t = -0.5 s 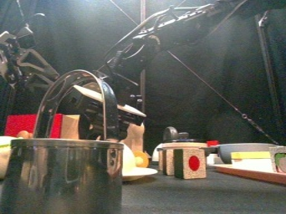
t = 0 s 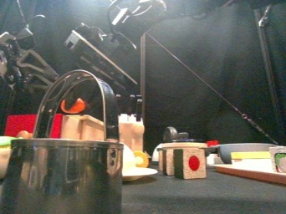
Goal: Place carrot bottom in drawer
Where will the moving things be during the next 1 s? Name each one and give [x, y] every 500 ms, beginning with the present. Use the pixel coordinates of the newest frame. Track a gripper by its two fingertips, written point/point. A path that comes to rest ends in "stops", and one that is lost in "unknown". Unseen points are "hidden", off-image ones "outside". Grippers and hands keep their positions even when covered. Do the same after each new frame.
orange toy carrot piece: [73, 106] [59, 102] [61, 105]
left gripper: [59, 76]/[55, 86] [54, 71]/[51, 84] [56, 74]/[53, 85]
right gripper: [68, 106]/[80, 108] [54, 101]/[66, 105] [55, 104]/[67, 108]

